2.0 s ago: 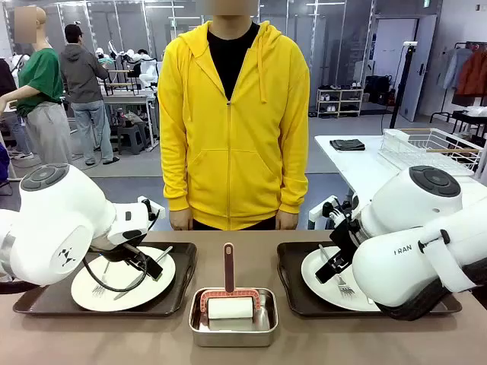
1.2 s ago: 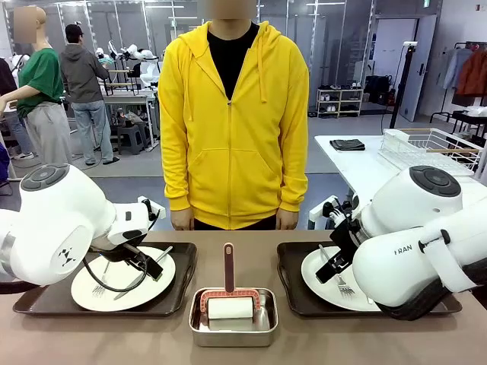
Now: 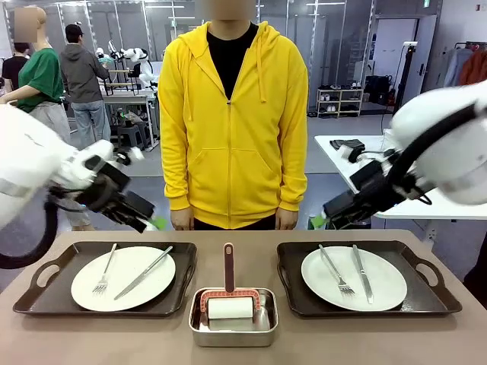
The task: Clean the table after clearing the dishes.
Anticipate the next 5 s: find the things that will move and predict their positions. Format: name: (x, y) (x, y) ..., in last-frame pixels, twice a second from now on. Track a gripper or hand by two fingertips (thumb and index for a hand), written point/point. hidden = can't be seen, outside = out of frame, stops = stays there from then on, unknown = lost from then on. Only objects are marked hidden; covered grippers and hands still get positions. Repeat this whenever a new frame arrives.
dark brown tray: (362, 278) (362, 278) (362, 278) (362, 278) (362, 278) (362, 278) (362, 278) (346, 261) (326, 231) (323, 202) (342, 177)
white plate: (354, 278) (354, 278) (354, 278) (354, 278) (354, 278) (354, 278) (354, 278) (339, 260) (321, 231) (321, 202) (342, 176)
metal fork: (336, 271) (336, 271) (336, 271) (336, 271) (336, 271) (336, 271) (336, 271) (322, 254) (306, 228) (309, 201) (335, 176)
metal knife: (364, 275) (364, 275) (364, 275) (364, 275) (364, 275) (364, 275) (364, 275) (349, 256) (328, 226) (323, 198) (340, 173)
hand on the left: (192, 229)/(187, 236) (190, 229)/(186, 236) (189, 229)/(185, 236) (186, 229)/(182, 236) (213, 234)/(208, 245) (248, 241)/(242, 257) (282, 248)/(276, 268) (274, 237)/(269, 260) (268, 215)/(266, 240) (287, 192)/(289, 216) (333, 171)/(335, 191)
hand on the right: (277, 227)/(282, 234) (277, 227)/(282, 234) (275, 227)/(281, 234) (272, 227)/(277, 234) (318, 234)/(325, 243) (376, 243)/(386, 253) (435, 252)/(447, 264) (401, 231)/(413, 240) (363, 201)/(373, 210) (339, 175)/(348, 183) (336, 153)/(341, 159)
robot's left gripper: (162, 228)/(144, 229) (85, 188)/(87, 211) outside outside stops
robot's right gripper: (335, 227)/(315, 225) (392, 198)/(394, 170) outside outside outside outside outside outside outside outside (449, 188)/(445, 160)

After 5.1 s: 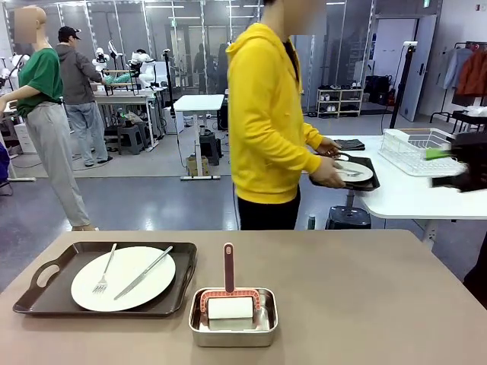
pink lint roller: (230, 290) (230, 290) (230, 290) (230, 290) (230, 290) (230, 290) (230, 290) (230, 290) (230, 290) (235, 282) (248, 259)
dark brown tray: (345, 172) (361, 165) (367, 163) stops
white plate: (346, 171) hidden (365, 162) stops
metal fork: (340, 171) hidden hidden hidden (355, 161) hidden hidden hidden hidden hidden hidden
metal knife: (344, 168) hidden (361, 159) hidden (362, 159) (362, 159) (362, 159) (362, 159) hidden hidden hidden
hand on the left: (342, 167)/(344, 186) outside (376, 162)/(378, 171) (366, 161)/(371, 167) (360, 158)/(360, 164) (368, 156)/(359, 161) outside outside outside outside outside
robot's right gripper: (425, 182)/(418, 156) (334, 188)/(318, 176) (284, 213)/(266, 216) (282, 215)/(265, 221) (276, 216)/(262, 224) (245, 225)/(241, 238) (232, 245)/(231, 260) (234, 261)/(233, 275) (230, 270)/(230, 274) (228, 271)/(228, 271) (228, 267)/(227, 269)

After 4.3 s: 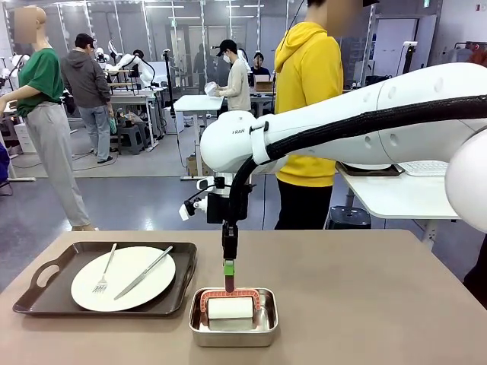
pink lint roller: (230, 290) (243, 268) (256, 246) (269, 236) (281, 245) (293, 253) (307, 262) (323, 270) (339, 277) (384, 279) (427, 277)
metal knife: hidden hidden hidden (362, 159) hidden hidden hidden hidden (364, 122) stops
dark gray cloth: hidden hidden hidden (345, 130) hidden hidden hidden hidden (367, 125) (362, 120) (362, 125)
hand on the left: outside outside outside (402, 133)/(406, 132) outside outside outside outside (358, 124)/(359, 129) (362, 119)/(362, 125) (359, 119)/(360, 125)
robot's right gripper: (228, 266)/(228, 274) (228, 269)/(228, 273) (235, 238)/(232, 241) (302, 214)/(295, 215) (313, 242)/(305, 241) (313, 239)/(306, 237) (319, 251)/(312, 247) (326, 264)/(320, 261) (352, 264)/(345, 261) (398, 261)/(390, 259) (444, 260)/(435, 259)

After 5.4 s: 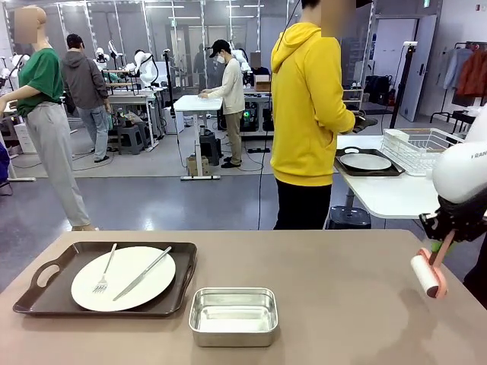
pink lint roller: (432, 268) (432, 264) (432, 259) (432, 259) (382, 229) (289, 238) (247, 259) (240, 265) (232, 277) (231, 287) (234, 290)
metal knife: (361, 120) (377, 128) (394, 135) hidden hidden hidden hidden hidden hidden hidden hidden
dark gray cloth: (361, 122) (356, 124) (350, 125) hidden hidden hidden hidden hidden hidden hidden hidden
hand on the left: (355, 119)/(355, 125) (374, 124)/(377, 128) (394, 130)/(399, 130) (395, 142)/(394, 144) outside outside outside outside outside outside outside
robot's right gripper: (444, 246)/(434, 245) (441, 237)/(432, 237) (443, 238)/(434, 238) (443, 238)/(434, 238) (397, 204)/(389, 206) (278, 214)/(274, 220) (237, 247)/(236, 254) (240, 244)/(239, 251) (227, 260)/(226, 267) (230, 273)/(230, 279) (232, 268)/(231, 280)

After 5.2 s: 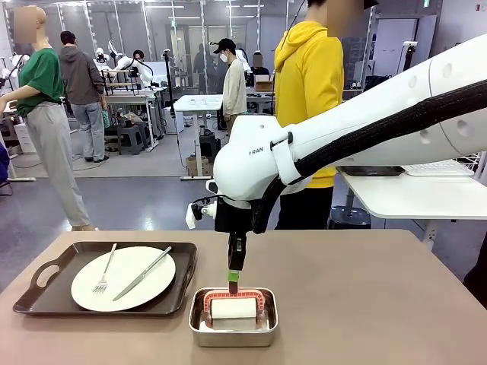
hand on the left: outside outside outside outside outside outside outside (335, 186)/(326, 189) (331, 190)/(321, 193) (325, 192)/(316, 195) (288, 207)/(279, 211)
robot's right gripper: (233, 262)/(232, 281) (233, 250)/(232, 272) (237, 235)/(237, 259) (238, 235)/(238, 260) (238, 234)/(238, 259) (238, 234)/(238, 259) (254, 222)/(248, 239) (350, 204)/(349, 189) (464, 221)/(476, 189) outside outside

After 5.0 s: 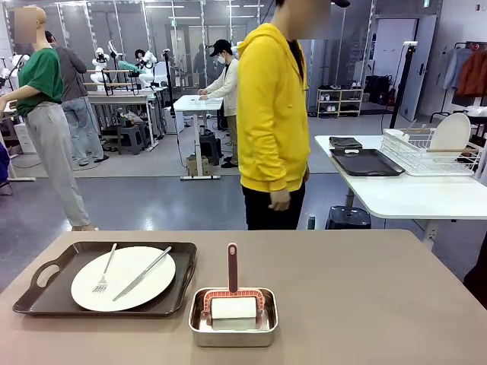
dark brown tray: (113, 279) (113, 279) (113, 279) (113, 279) (113, 279) (117, 276) (138, 260) (196, 231) (296, 185) (336, 161) (348, 156)
white plate: (123, 278) (123, 278) (123, 278) (123, 278) (123, 278) (128, 275) (149, 259) (204, 229) (297, 182) (334, 158) (342, 151)
metal fork: (105, 271) (105, 271) (105, 271) (105, 271) (105, 271) (109, 268) (130, 252) (186, 225) (284, 184) (323, 164) hidden
metal knife: (143, 274) (143, 274) (143, 274) (143, 274) (143, 274) (147, 271) (165, 256) (214, 226) (299, 178) (327, 160) hidden
hand on the left: (288, 207)/(279, 211) (256, 210)/(250, 214) (231, 212)/(227, 216) (220, 211)/(215, 216) (135, 222)/(128, 229) (69, 230)/(60, 239) (81, 229)/(74, 239) (142, 214)/(136, 229) (269, 181)/(267, 200) (341, 162)/(341, 175) (365, 159)/(361, 167)
hand on the right: (304, 179)/(306, 183) (307, 194)/(309, 198) (311, 209)/(314, 214) (310, 223)/(313, 229) (257, 231)/(260, 241) (214, 235)/(219, 249) (216, 226)/(222, 244) (243, 202)/(251, 218) (300, 160)/(310, 166) (314, 144)/(320, 150) outside
robot's left gripper: outside outside outside outside outside outside outside outside outside (140, 195)/(130, 200) (180, 229)/(170, 225)

